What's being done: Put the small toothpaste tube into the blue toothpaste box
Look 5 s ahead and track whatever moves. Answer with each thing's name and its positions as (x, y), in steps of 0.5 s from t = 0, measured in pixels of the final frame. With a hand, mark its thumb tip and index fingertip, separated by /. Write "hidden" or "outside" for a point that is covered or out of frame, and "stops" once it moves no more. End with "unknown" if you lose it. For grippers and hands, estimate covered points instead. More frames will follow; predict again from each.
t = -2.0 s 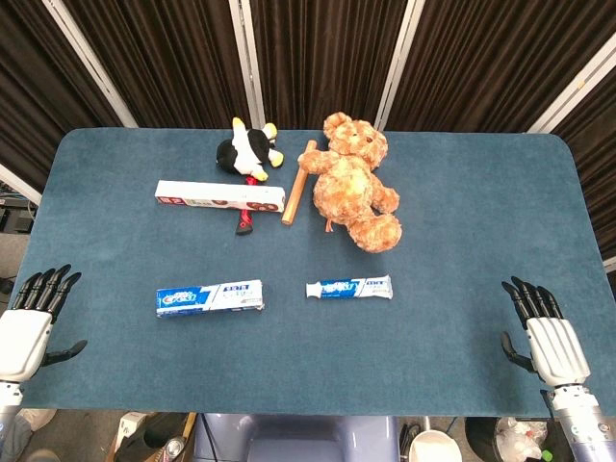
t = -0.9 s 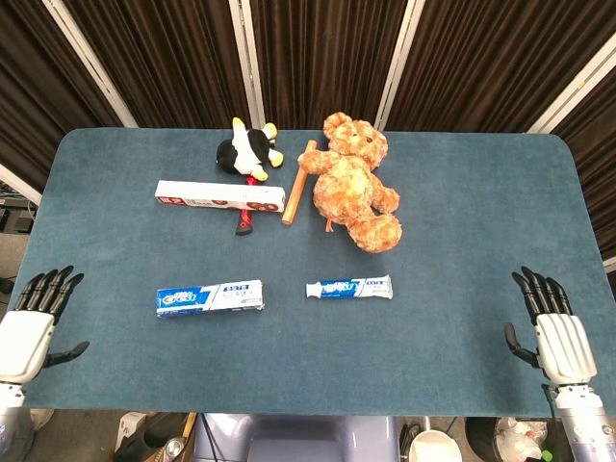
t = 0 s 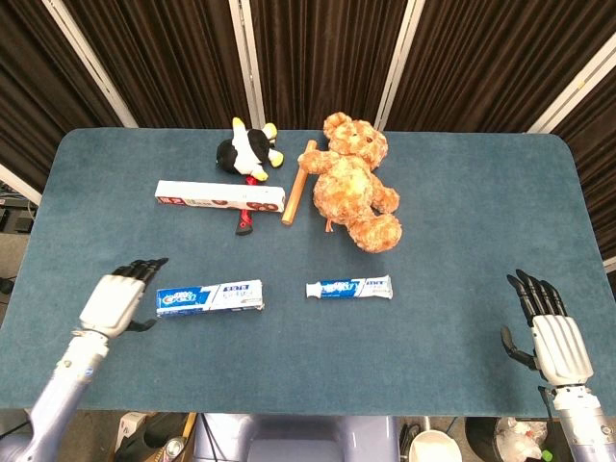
blue toothpaste box: (210, 298) (210, 298) (209, 297) (198, 283) (172, 253) (154, 247) (146, 244) (144, 243) (144, 243) (148, 245) (172, 253)
small toothpaste tube: (349, 288) (349, 288) (349, 288) (349, 288) (349, 288) (349, 288) (349, 288) (349, 288) (350, 290) (359, 292) (392, 274)
left robot hand: (156, 321)/(168, 259) (194, 323)/(207, 278) (196, 319)/(203, 285) (185, 302)/(195, 270) (164, 268)/(171, 240) (151, 262)/(155, 234) (144, 259)/(147, 231) (144, 258)/(146, 230) (144, 258)/(146, 230) (147, 261)/(149, 232) (171, 269)/(174, 238)
right robot hand: (504, 326)/(507, 275) (503, 327)/(507, 276) (505, 326)/(509, 274) (499, 324)/(501, 273) (461, 317)/(455, 269) (405, 311)/(394, 275) (377, 307)/(360, 273) (372, 306)/(354, 273) (371, 307)/(358, 281) (378, 305)/(370, 284) (411, 288)/(403, 266)

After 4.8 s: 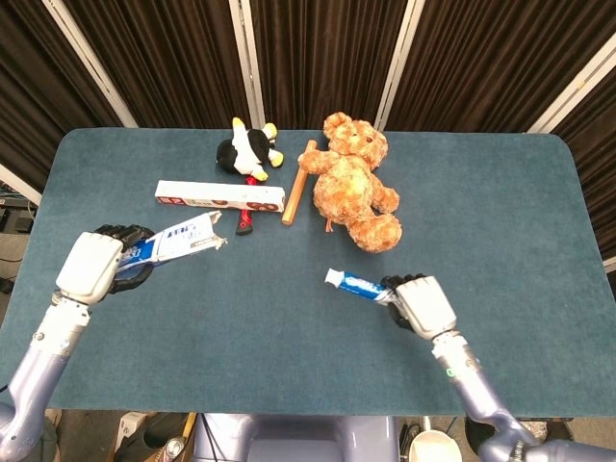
blue toothpaste box: (153, 249) (201, 258) (243, 254) (263, 243) (276, 234) (295, 233) (308, 231) (317, 230) (334, 229) (346, 229) (354, 230)
small toothpaste tube: (371, 291) (423, 249) (435, 209) (439, 197) (435, 203) (427, 207) (429, 209) (429, 212) (432, 214) (434, 216) (435, 219)
left robot hand: (152, 266)/(154, 235) (198, 273)/(204, 243) (240, 267)/(244, 238) (260, 257)/(263, 229) (271, 249)/(275, 220) (290, 248)/(295, 218) (299, 248)/(304, 217) (307, 247)/(312, 215) (323, 245)/(330, 213) (333, 245)/(343, 212) (339, 247)/(349, 212)
right robot hand: (390, 304)/(381, 283) (444, 265)/(435, 242) (461, 222)/(449, 200) (467, 207)/(450, 185) (462, 211)/(442, 189) (453, 215)/(433, 193) (455, 217)/(436, 195) (456, 220)/(436, 198) (458, 221)/(439, 200) (459, 223)/(440, 202) (459, 226)/(439, 206)

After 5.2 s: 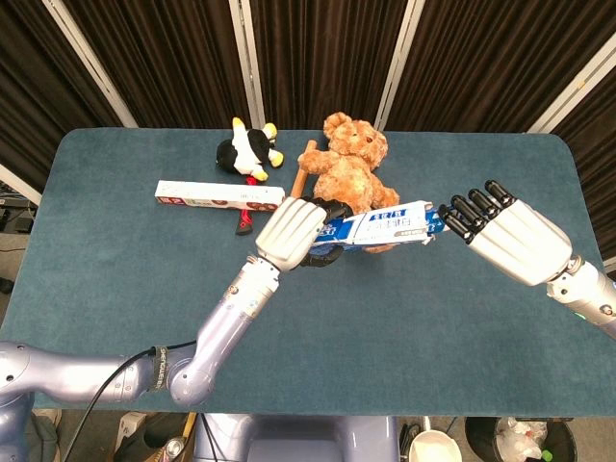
blue toothpaste box: (358, 231) (361, 234) (362, 233) (363, 224) (374, 219) (379, 220) (377, 216) (347, 208) (333, 216) (302, 232) (273, 259)
small toothpaste tube: (436, 219) (439, 217) (443, 209) (445, 206) (443, 201) (415, 215) (414, 214) (382, 205) (353, 212) (319, 228) (288, 256)
left robot hand: (342, 248)/(352, 213) (346, 253)/(355, 218) (349, 252)/(357, 216) (350, 244)/(358, 207) (357, 238)/(365, 204) (357, 238)/(364, 204) (354, 235)/(358, 200) (329, 230)/(329, 193) (311, 238)/(310, 204) (280, 252)/(280, 220) (253, 277)/(255, 248)
right robot hand: (459, 227)/(439, 208) (461, 225)/(441, 206) (467, 215)/(447, 188) (471, 210)/(450, 181) (475, 204)/(454, 174) (486, 198)/(463, 166) (496, 195)/(473, 159) (500, 192)/(479, 153) (492, 196)/(470, 158) (490, 200)/(468, 162) (482, 204)/(460, 167)

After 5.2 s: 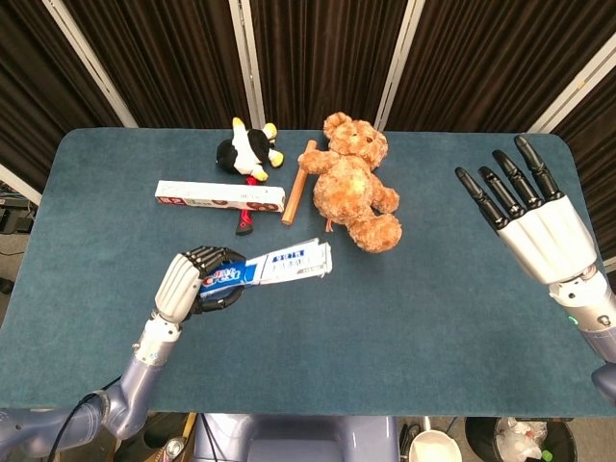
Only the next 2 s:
blue toothpaste box: (262, 270) (255, 287) (251, 296) stops
small toothpaste tube: (275, 267) (267, 285) (262, 295) stops
left robot hand: (243, 287)/(245, 259) (239, 302)/(243, 276) (230, 317)/(238, 278) (196, 317)/(202, 256) (160, 302)/(159, 235)
right robot hand: (479, 205)/(456, 168) (475, 208)/(452, 172) (471, 213)/(449, 177) (477, 235)/(460, 195) (489, 261)/(479, 214)

